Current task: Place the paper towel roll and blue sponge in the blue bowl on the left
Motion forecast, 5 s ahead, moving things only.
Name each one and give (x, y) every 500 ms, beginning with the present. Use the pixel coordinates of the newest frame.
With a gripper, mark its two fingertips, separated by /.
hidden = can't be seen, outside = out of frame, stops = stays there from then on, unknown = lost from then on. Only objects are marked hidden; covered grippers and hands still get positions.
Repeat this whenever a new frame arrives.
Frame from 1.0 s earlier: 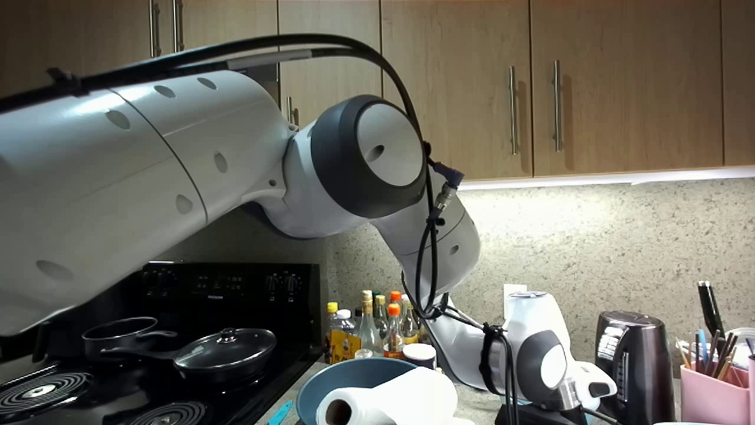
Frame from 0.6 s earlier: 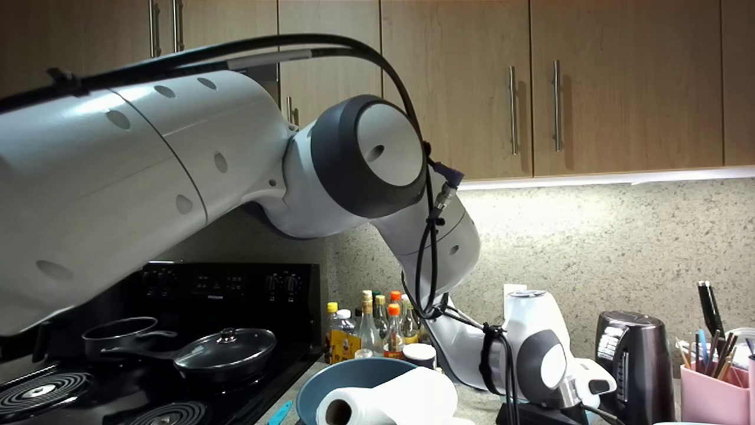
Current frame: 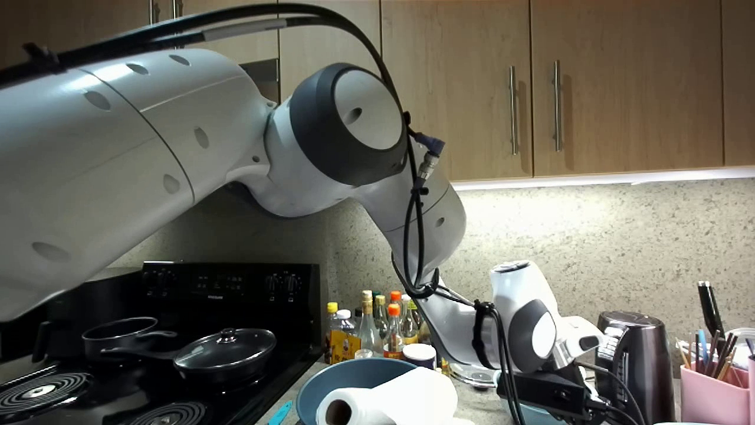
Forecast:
blue sponge: hidden (612, 409) (593, 361) (552, 339) (512, 332) (481, 335) (451, 339) (426, 337) (408, 342) (396, 347) hidden
gripper: outside (577, 401)/(576, 401) (560, 353)/(559, 353) (521, 338)/(520, 338) (482, 323)/(482, 323) (435, 316)/(435, 315) (418, 329)/(417, 329) (403, 326)/(402, 326) (385, 331)/(385, 331) (375, 338)/(374, 338) (371, 337)/(370, 337)

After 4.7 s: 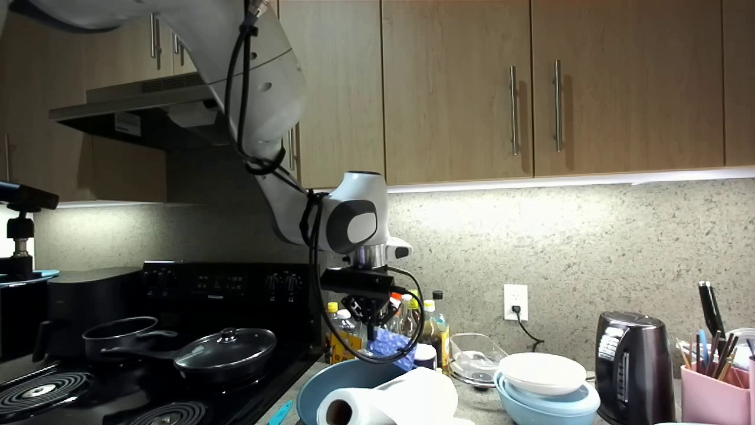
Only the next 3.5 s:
gripper: (372, 338)/(371, 338) (372, 339)/(368, 339) (383, 342)/(359, 340) (395, 339)/(356, 335) stops

